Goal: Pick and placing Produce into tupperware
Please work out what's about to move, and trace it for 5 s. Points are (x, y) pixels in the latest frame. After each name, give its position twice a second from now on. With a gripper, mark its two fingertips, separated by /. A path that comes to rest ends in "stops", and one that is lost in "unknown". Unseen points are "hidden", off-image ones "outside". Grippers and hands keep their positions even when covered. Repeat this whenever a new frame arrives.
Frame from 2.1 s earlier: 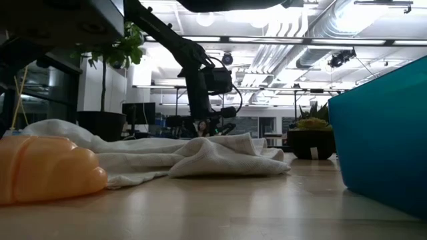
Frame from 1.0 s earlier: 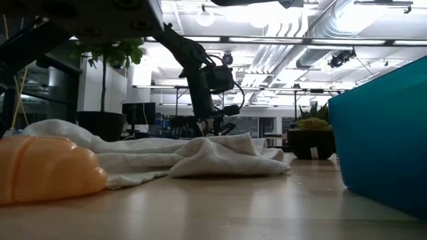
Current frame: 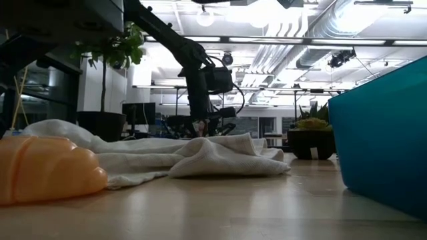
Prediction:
robot's left gripper: (201, 143)/(210, 142) (202, 142)/(211, 141) (203, 142)/(211, 141) (203, 141)/(212, 140) (204, 142)/(212, 140) (204, 142)/(213, 140) (207, 141)/(213, 140) (209, 141)/(213, 140) (209, 141)/(213, 140) (212, 141)/(215, 140) (218, 120)/(221, 119)

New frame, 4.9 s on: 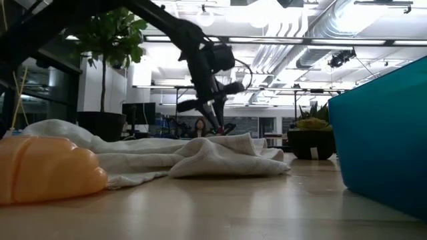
small red fruit: (221, 131) (227, 111) (231, 71) (217, 22) hidden hidden hidden hidden hidden hidden hidden
robot's left gripper: (217, 125)/(220, 124) (224, 104)/(227, 103) (228, 66)/(232, 64) (216, 14)/(220, 11) outside outside outside outside outside stops
robot's right gripper: outside outside outside outside/(286, 11) outside outside outside outside stops

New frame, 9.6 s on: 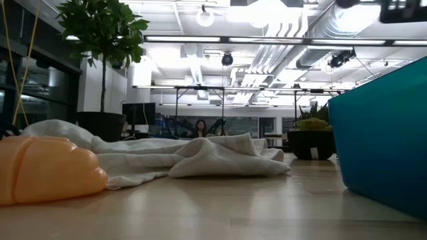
robot's right gripper: outside outside outside outside outside outside outside outside outside outside outside/(256, 8)

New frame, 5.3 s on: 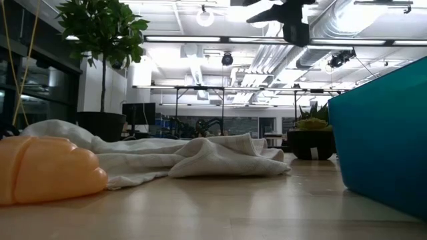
green toy vegetable: hidden hidden hidden hidden hidden hidden hidden hidden (15, 75) (153, 4) hidden
robot's left gripper: outside outside outside outside outside outside outside outside outside (160, 11)/outside outside
robot's right gripper: (244, 6)/(247, 20) (248, 9)/(251, 22) (254, 17)/(258, 30) outside/(264, 13) outside/(271, 12) outside/(271, 13) outside/(272, 15) outside/(276, 10) (274, 4)/(277, 18) outside outside

